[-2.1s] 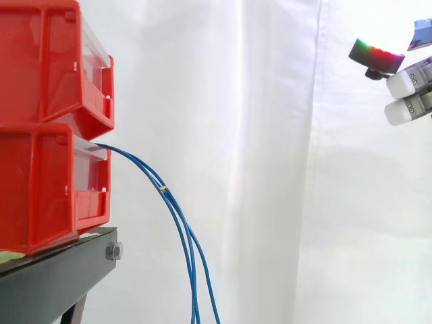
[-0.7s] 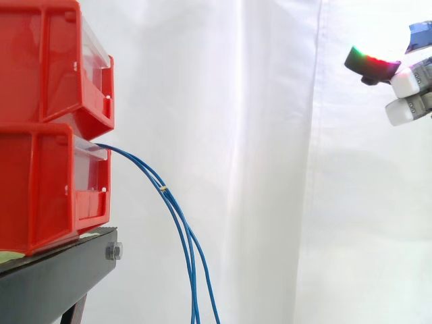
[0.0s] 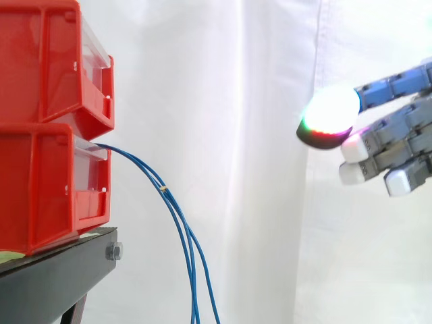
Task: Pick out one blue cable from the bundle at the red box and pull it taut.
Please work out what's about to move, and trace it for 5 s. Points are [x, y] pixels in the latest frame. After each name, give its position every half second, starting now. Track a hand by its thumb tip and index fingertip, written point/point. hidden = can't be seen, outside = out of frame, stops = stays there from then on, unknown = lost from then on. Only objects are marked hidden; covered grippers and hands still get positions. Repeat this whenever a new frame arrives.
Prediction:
five-fingered robot hand: [420, 42]/[313, 117] [381, 90]/[278, 171] [332, 130]/[239, 202] [289, 160]/[203, 226] [262, 185]/[176, 249] [241, 203]/[151, 267] [229, 205]/[136, 271] [227, 201]/[129, 269] [221, 198]/[125, 264] [215, 195]/[123, 257] [213, 186]/[127, 250]

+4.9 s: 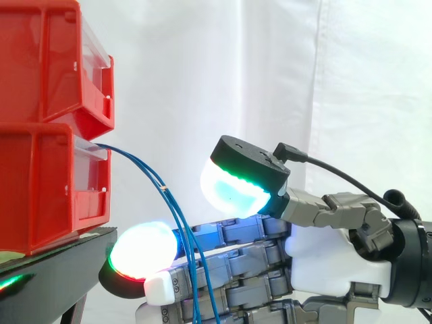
bundle of blue cables: [177, 208] [178, 208] [180, 207] [182, 207] [188, 205] [198, 201] [204, 199] [206, 196] [207, 195] [209, 196] [217, 194]
five-fingered robot hand: [213, 187]/[126, 252] [211, 182]/[132, 242] [207, 175]/[137, 233] [203, 168]/[142, 224] [200, 166]/[150, 215] [199, 171]/[165, 206] [200, 173]/[174, 200] [201, 164]/[176, 197] [202, 161]/[175, 195] [200, 167]/[174, 194] [209, 168]/[187, 195]

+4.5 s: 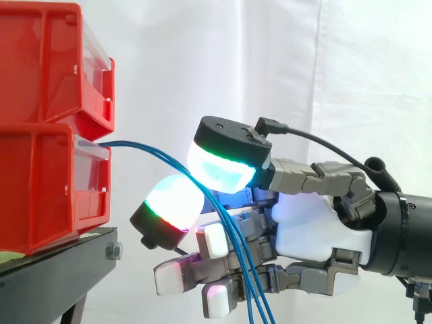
bundle of blue cables: [209, 196] [217, 194] [226, 192] [239, 186] [252, 179] [252, 180] [252, 174] [251, 166] stops
five-fingered robot hand: [200, 167]/[174, 194] [209, 168]/[187, 195] [219, 170]/[199, 197] [234, 166]/[215, 194] [249, 161]/[231, 189] [251, 163]/[232, 191] [262, 165]/[231, 185] [277, 165]/[230, 177] [270, 153]/[227, 176] [254, 135]/[227, 175] [265, 147]/[229, 174]

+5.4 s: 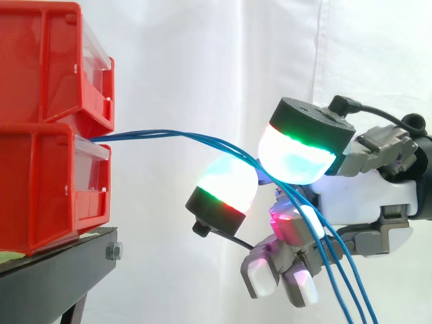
five-fingered robot hand: [273, 157]/[231, 173] [261, 144]/[231, 173] [252, 136]/[231, 173] [254, 147]/[231, 175] [256, 139]/[232, 174] [253, 136]/[232, 173] [250, 141]/[232, 173] [261, 147]/[233, 173] [254, 142]/[235, 173] [246, 138]/[237, 173] [266, 148]/[234, 171]

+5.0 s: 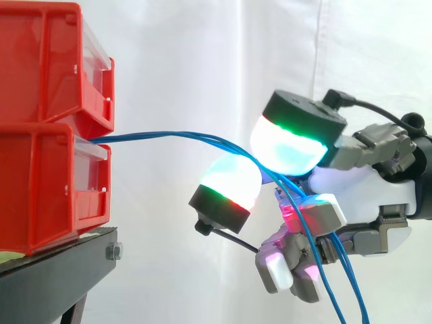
bundle of blue cables: [254, 160] [252, 161] [249, 165] [245, 169] [244, 170] [245, 168] [246, 165] [245, 167] [243, 169] [242, 170] [243, 162]
five-fingered robot hand: [266, 148]/[234, 171] [236, 129]/[231, 173] [238, 139]/[229, 177] [240, 149]/[227, 180] [240, 147]/[225, 180] [237, 129]/[222, 178] [234, 110]/[220, 175] [234, 124]/[221, 178] [234, 139]/[222, 181] [235, 151]/[223, 183] [248, 149]/[227, 173]

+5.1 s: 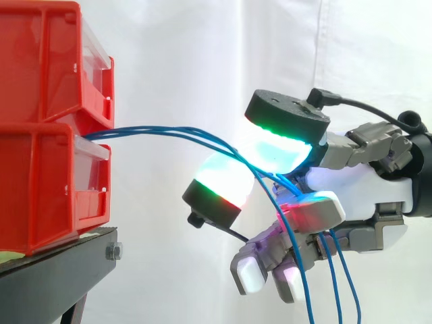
bundle of blue cables: [243, 160] [250, 154] [257, 150] [252, 148] [252, 147] [251, 144] [246, 137] [241, 143] [241, 144] stops
five-fingered robot hand: [251, 148]/[227, 171] [271, 155]/[232, 157] [276, 136]/[231, 156] [263, 116]/[226, 157] [259, 114]/[221, 155] [252, 111]/[216, 152] [241, 110]/[213, 144] [252, 131]/[215, 148] [243, 127]/[212, 149] [235, 124]/[209, 151] [227, 121]/[206, 152]

